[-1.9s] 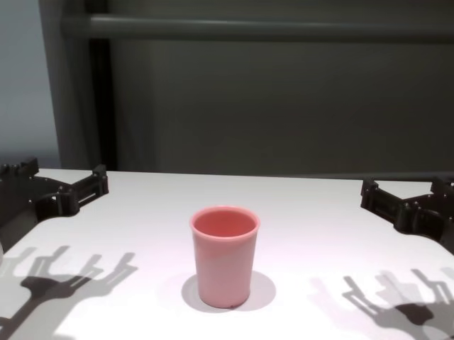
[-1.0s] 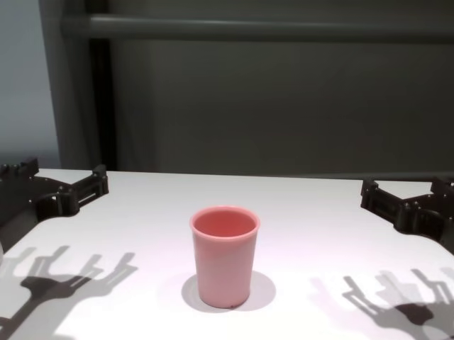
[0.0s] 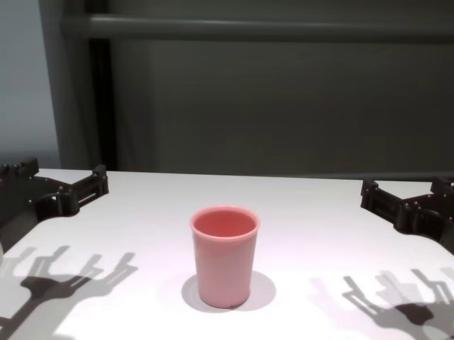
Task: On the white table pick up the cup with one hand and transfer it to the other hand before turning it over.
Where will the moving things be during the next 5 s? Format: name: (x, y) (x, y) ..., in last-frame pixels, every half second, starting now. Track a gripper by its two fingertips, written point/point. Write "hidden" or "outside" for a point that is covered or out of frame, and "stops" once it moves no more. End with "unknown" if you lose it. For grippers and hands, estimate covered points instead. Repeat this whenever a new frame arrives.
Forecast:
robot's left gripper: (38, 163)/(101, 170) (38, 163)/(101, 170) (38, 163)/(101, 170) (38, 163)/(101, 170) (38, 163)/(101, 170) (43, 160)/(105, 168) (57, 142)/(116, 156) (75, 120)/(128, 147) (96, 101)/(135, 146) (129, 98)/(145, 158) (155, 105)/(150, 174)

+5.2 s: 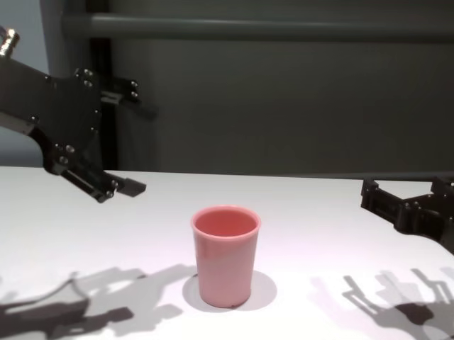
robot's left gripper: (163, 114)/(150, 184) (183, 139)/(150, 210) (204, 149)/(159, 218) (215, 163)/(162, 228) (216, 176)/(157, 237) (215, 188)/(154, 244) (220, 194)/(160, 246) (234, 199)/(175, 250) (242, 209)/(183, 259) (242, 222)/(182, 270) (236, 232)/(176, 279)

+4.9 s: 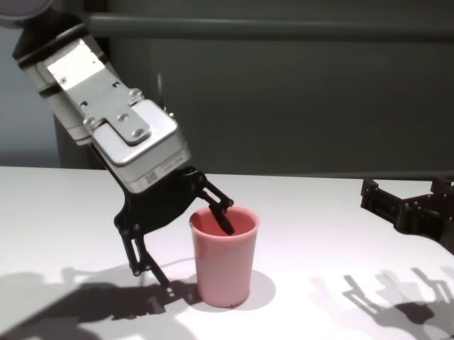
pink cup: (225, 256) (225, 256) (225, 256) (224, 256) (216, 248) (227, 237) (237, 198) (240, 129) (243, 61) (254, 36) (266, 48)
robot's left gripper: (237, 231)/(177, 278) (233, 235)/(174, 281) (229, 240)/(180, 279) (220, 248)/(190, 271) (212, 252)/(201, 261) (220, 250)/(216, 254) (232, 205)/(229, 209) (232, 119)/(232, 123) (239, 53)/(240, 56) (253, 36)/(254, 39) (263, 48)/(265, 50)

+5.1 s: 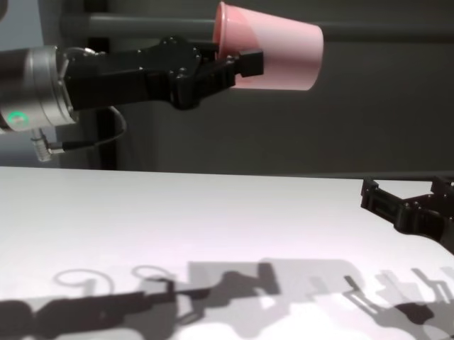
pink cup: (268, 50) (272, 41) (270, 28) (269, 14) stops
robot's left gripper: (265, 50)/(267, 52) (267, 42)/(269, 44) (265, 25)/(267, 27) (264, 12)/(266, 13) stops
robot's right gripper: (372, 180)/(438, 180) (372, 180)/(438, 180) (372, 180)/(438, 180) (372, 180)/(438, 180) (372, 180)/(438, 180) (372, 180)/(438, 180) (372, 180)/(438, 180) (372, 180)/(438, 180) (388, 178)/(453, 183) (432, 169)/outside outside

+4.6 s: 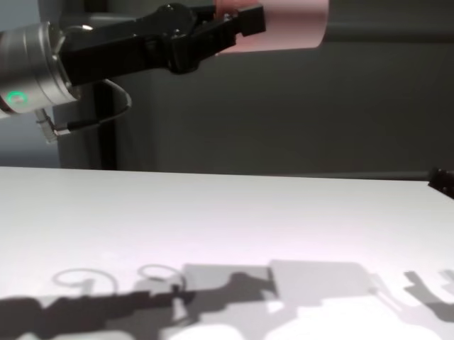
robot's right gripper: (440, 166)/outside outside (446, 134)/outside (426, 122)/outside (419, 108)/(442, 161) (412, 90)/(427, 149) (405, 62)/(410, 126) (402, 33)/(396, 104) (389, 9)/(376, 86) outside/(360, 74) outside/(356, 70)

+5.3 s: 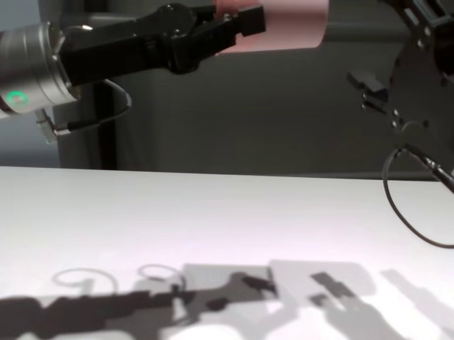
robot's right gripper: outside/(356, 68) outside/(344, 65) outside/(322, 58) outside/(306, 51) outside/(296, 45) outside/(292, 42) outside/(291, 42) outside/(292, 37) outside/(293, 32) stops

